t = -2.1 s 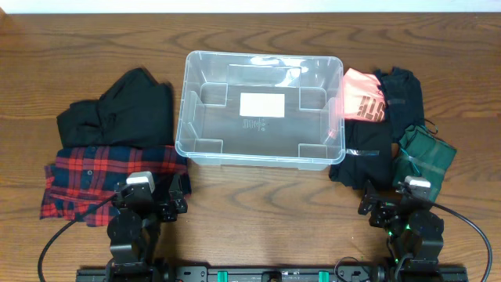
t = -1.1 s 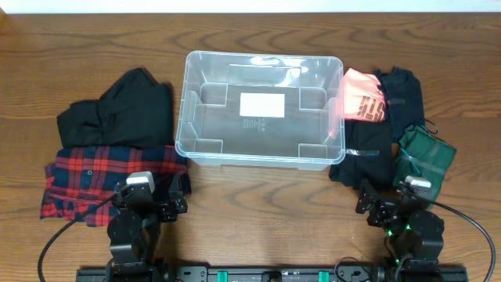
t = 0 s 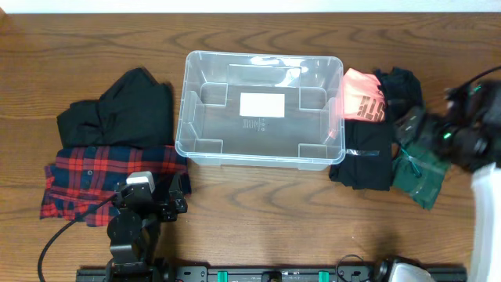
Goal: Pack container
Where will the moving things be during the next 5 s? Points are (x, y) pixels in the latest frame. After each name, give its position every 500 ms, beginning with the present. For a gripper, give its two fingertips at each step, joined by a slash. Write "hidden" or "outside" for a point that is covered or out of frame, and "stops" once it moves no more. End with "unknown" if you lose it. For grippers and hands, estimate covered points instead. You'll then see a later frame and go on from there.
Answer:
green folded garment: (423, 164) (423, 164) (422, 165) (392, 133) (358, 93) (254, 81) (223, 103) (229, 109) stops
robot's right gripper: (402, 124)/(440, 143) (440, 148)/(464, 178) (420, 160)/(439, 184) (425, 167)/(426, 168) (389, 109)/(390, 110) (264, 84)/(265, 85) (224, 94)/(232, 99) (283, 83)/(303, 90) (424, 90)/(455, 113) (411, 107)/(429, 127) (410, 119)/(411, 121)

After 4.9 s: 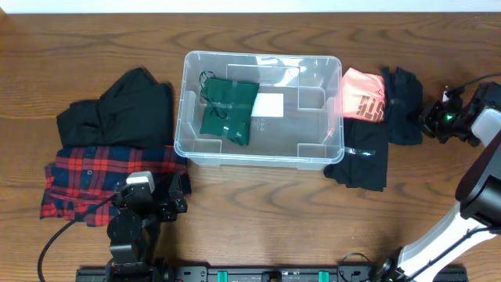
navy folded garment: (403, 106) (406, 87) (330, 78) (302, 91) (273, 104) (264, 108) stops
small black taped garment: (360, 154) (359, 155) (359, 155) (359, 155) (359, 155) (359, 155) (358, 155) (357, 155) (364, 148) (368, 125) (333, 114)
pink printed garment: (364, 97) (364, 100) (364, 100) (364, 100) (364, 100) (364, 100) (364, 100) (364, 100) (367, 114) hidden hidden
robot's right gripper: (409, 117)/(411, 120) (421, 84)/(422, 85) (304, 76)/(304, 77) (258, 97)/(258, 98) (279, 106)/(293, 114) (359, 78)/(389, 93) (388, 117)/(410, 135) (351, 136)/(372, 149) (357, 146)/(361, 149) (383, 104)/(388, 105) (324, 67)/(328, 65)

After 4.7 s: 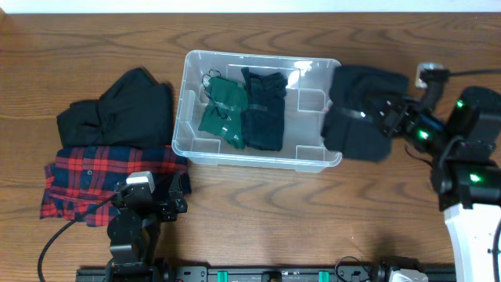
small black taped garment: (363, 113) (313, 115) (290, 125) (295, 127) (299, 126) stops
robot's left gripper: (139, 169)/(180, 169) (139, 169)/(180, 169) (139, 169)/(180, 169) (139, 169)/(180, 169) (139, 169)/(180, 169) (139, 169)/(180, 169) (139, 169)/(180, 169) (139, 169)/(180, 169) (152, 169)/(191, 173) (124, 164)/(165, 154) (82, 185)/(111, 151)
robot's right gripper: (366, 93)/(370, 94) (294, 77)/(298, 76) (287, 111)/(291, 111) (293, 99)/(311, 101) (292, 110)/(296, 110) (295, 125)/(295, 125) (301, 85)/(334, 92) (389, 85)/(419, 109) stops

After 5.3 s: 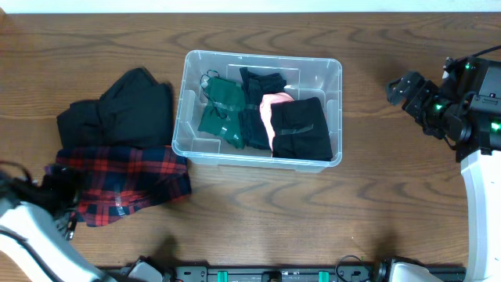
red plaid shirt: (114, 183) (116, 183) (118, 183) (119, 176) (88, 128) (183, 65) (251, 78) (259, 103) (248, 108) stops
robot's left gripper: (68, 203)/(80, 164) (69, 215)/(72, 179) (67, 203)/(73, 172) (82, 185)/(82, 183) (66, 115)/(67, 114) (181, 61)/(183, 61) (273, 53)/(275, 52) (239, 102)/(242, 100) (180, 93)/(210, 71) (75, 137)/(97, 101) (63, 159)/(77, 128)

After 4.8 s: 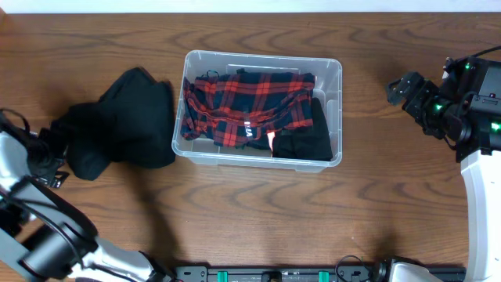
large black garment: (119, 125) (121, 125) (122, 143) (202, 89) (262, 88) (291, 102) (285, 109) (282, 110) (280, 110) stops
robot's left gripper: (62, 158)/(77, 125) (79, 147)/(85, 131) (73, 120)/(73, 119) (147, 69)/(149, 70) (299, 36)/(300, 37) (274, 67)/(275, 67) (207, 100)/(249, 96) (235, 64)/(266, 72) (250, 100)/(272, 109) (278, 43)/(307, 54) (292, 80)/(315, 90)

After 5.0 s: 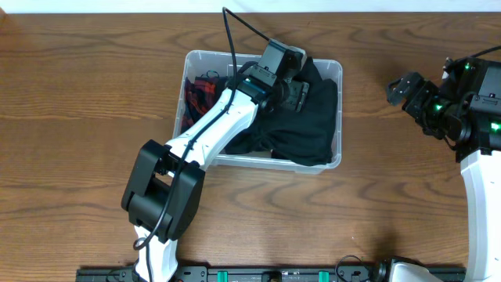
robot's left gripper: (292, 80)/(315, 90) (276, 74)/(304, 87) (111, 127)/(167, 122) (89, 186)/(145, 177) (93, 172)/(149, 166) (105, 173)/(155, 167) (127, 175)/(170, 171) (136, 179)/(176, 175) stops
robot's right gripper: (388, 86)/(418, 110) (388, 86)/(418, 110) (388, 86)/(418, 110) (388, 86)/(418, 110) (388, 86)/(418, 110) (388, 86)/(418, 110) (388, 86)/(418, 110) (388, 86)/(418, 110) (388, 86)/(418, 110) (388, 86)/(418, 110) (392, 96)/(429, 115)

